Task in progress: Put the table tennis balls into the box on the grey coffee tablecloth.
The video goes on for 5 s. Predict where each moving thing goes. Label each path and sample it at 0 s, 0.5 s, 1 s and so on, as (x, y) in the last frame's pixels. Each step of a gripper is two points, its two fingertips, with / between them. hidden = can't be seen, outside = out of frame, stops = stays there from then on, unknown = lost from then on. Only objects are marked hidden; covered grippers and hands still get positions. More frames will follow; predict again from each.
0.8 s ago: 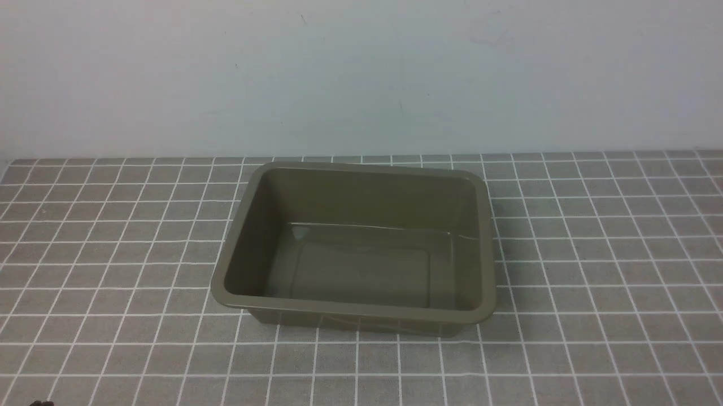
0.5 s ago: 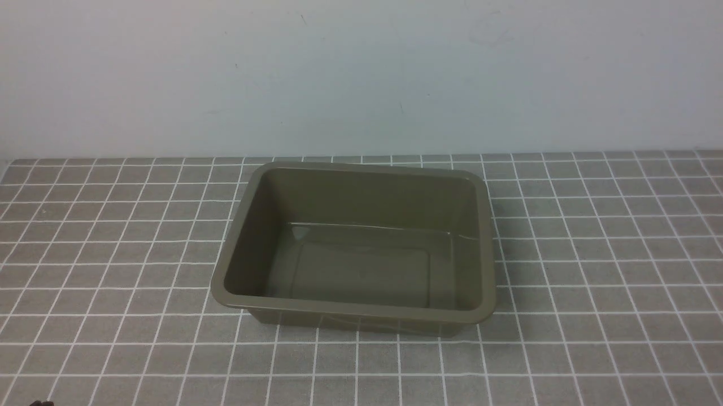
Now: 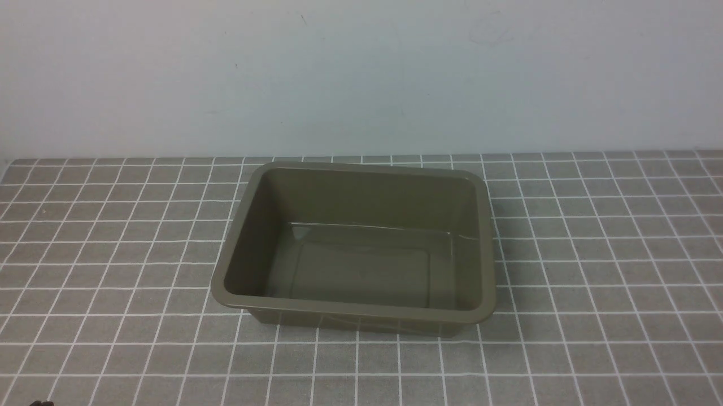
olive green plastic box: (357, 247) (357, 247) (357, 247) (367, 247) (378, 248) (385, 248) stops
white table tennis ball: hidden hidden hidden hidden hidden (250, 229) (250, 229) (242, 234) (223, 178) (299, 217) (374, 269)
robot's left gripper: outside (42, 399)/(42, 399) outside (161, 277)/(161, 277) (215, 237)/(215, 237) (217, 194)/(217, 194) (230, 205)/(246, 207) (236, 225)/(267, 228) (208, 169)/(233, 173) (332, 186)/(362, 197) (272, 83)/(273, 83)

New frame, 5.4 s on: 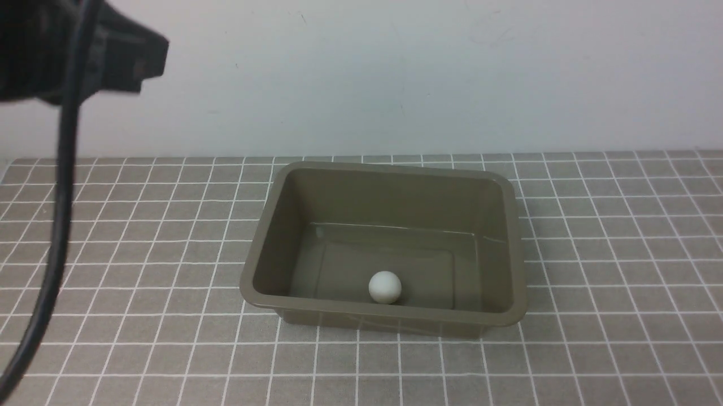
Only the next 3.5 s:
white table tennis ball: (385, 286) (395, 306) (417, 311) (432, 310) (429, 311) (420, 309) (409, 305) (403, 303)
robot's left gripper: (154, 53)/(154, 53) (110, 244)/(110, 244) outside outside outside stops

